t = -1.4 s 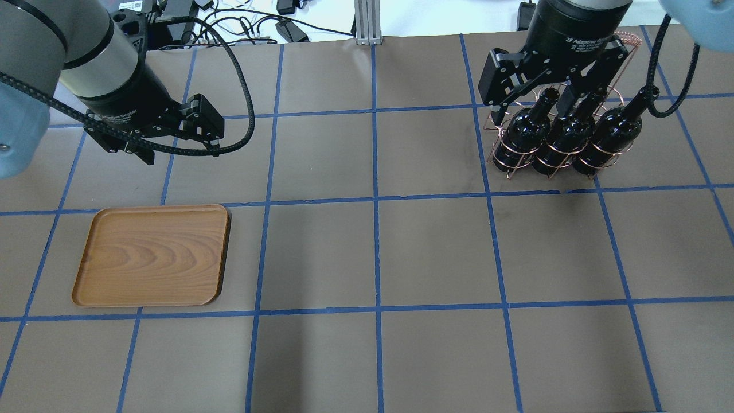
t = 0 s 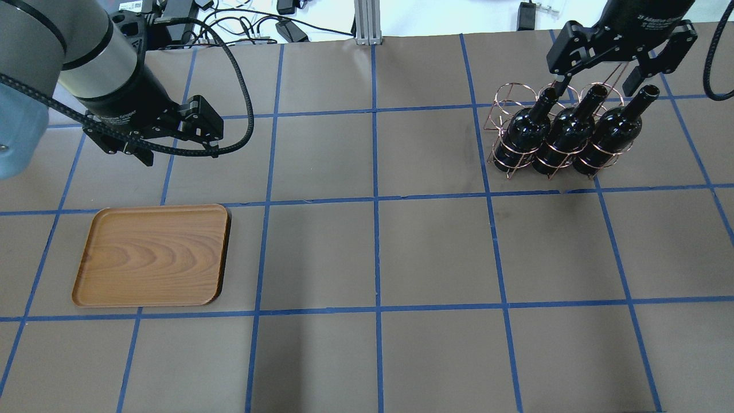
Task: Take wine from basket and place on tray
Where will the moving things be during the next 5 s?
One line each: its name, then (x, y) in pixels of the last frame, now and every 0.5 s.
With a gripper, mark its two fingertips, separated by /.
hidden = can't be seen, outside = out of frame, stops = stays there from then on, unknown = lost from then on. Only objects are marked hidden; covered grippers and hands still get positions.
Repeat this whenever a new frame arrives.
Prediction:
robot's right gripper: (560, 91)/(624, 91) (573, 82)/(631, 80) (564, 86)/(617, 81) (569, 93)/(621, 83) (574, 96)/(620, 87) (578, 95)/(623, 90) (575, 102)/(616, 101) (576, 103)/(610, 101) (576, 101)/(607, 99) (580, 103)/(601, 101) (579, 98)/(596, 97)

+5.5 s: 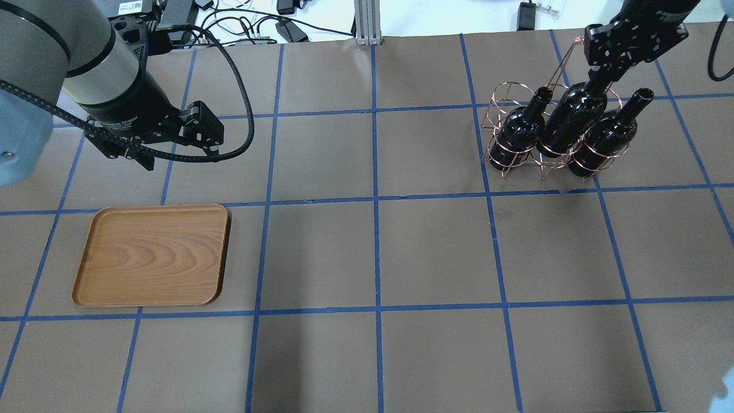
dark wine bottle: (575, 114) (601, 117) (537, 147) (432, 186) (362, 208) (352, 200) (346, 194) (356, 196) stops
robot's left gripper: (154, 164)/(214, 157) (153, 165)/(213, 157) (152, 165)/(212, 157) (146, 159)/(206, 153) (131, 158)/(191, 150) (129, 158)/(189, 150) (129, 161)/(190, 153) (130, 161)/(190, 154) (117, 164)/(179, 158) (115, 169)/(177, 164) (122, 164)/(183, 159)
robot's right gripper: (594, 76)/(613, 75) (642, 68)/(667, 66) (542, 107)/(568, 108) (397, 173)/(419, 178) (349, 185)/(368, 191) (341, 183)/(359, 189) (336, 171)/(353, 176) (342, 175)/(360, 179) (342, 176)/(361, 180) (328, 160)/(368, 170) (372, 109)/(428, 117)

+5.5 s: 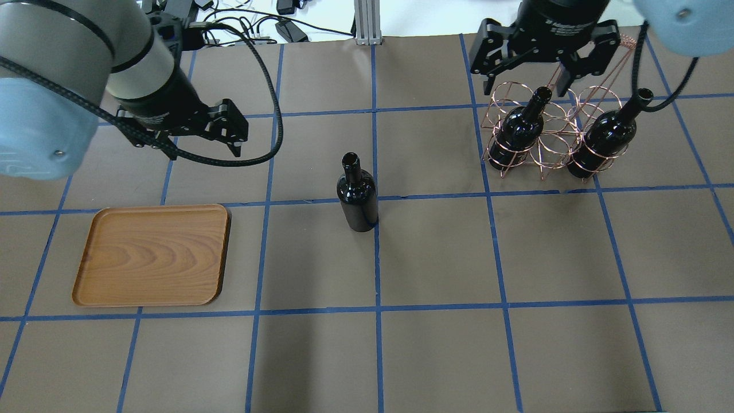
dark wine bottle: (357, 196) (357, 196) (357, 196) (357, 196) (357, 196) (357, 196) (357, 196) (357, 196) (357, 196) (338, 190) (269, 179)
robot's left gripper: (175, 155)/(234, 152) (262, 150)/(317, 153) (299, 143)/(351, 149) (320, 151)/(366, 158) (327, 160)/(365, 165) (330, 163)/(364, 168) (336, 166)/(364, 171) (345, 170)/(361, 172) (344, 171)/(361, 174) (329, 165)/(346, 168) (262, 143)/(280, 147)
robot's right gripper: (487, 89)/(554, 91) (513, 97)/(583, 95) (507, 107)/(574, 106) stops

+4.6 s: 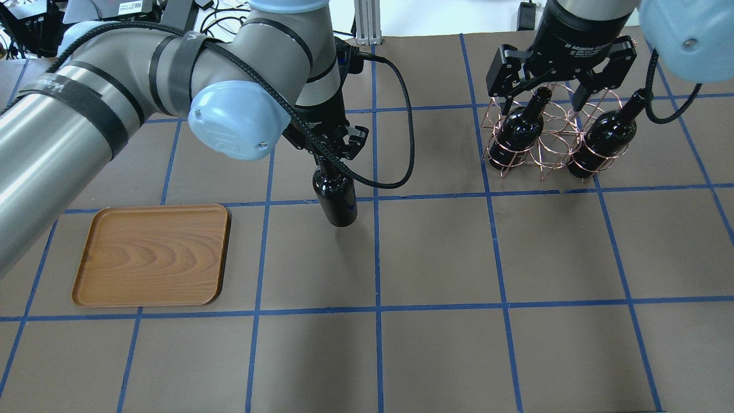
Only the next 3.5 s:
dark wine bottle: (334, 188) (250, 176) (169, 173) (124, 204) (120, 219) (119, 231) stops
robot's left gripper: (321, 161)/(338, 165) (237, 139)/(255, 141) (136, 139)/(154, 141) (86, 172)/(104, 174) (80, 189)/(96, 190) (78, 194)/(97, 194) (48, 173)/(99, 174) (101, 143)/(158, 141)

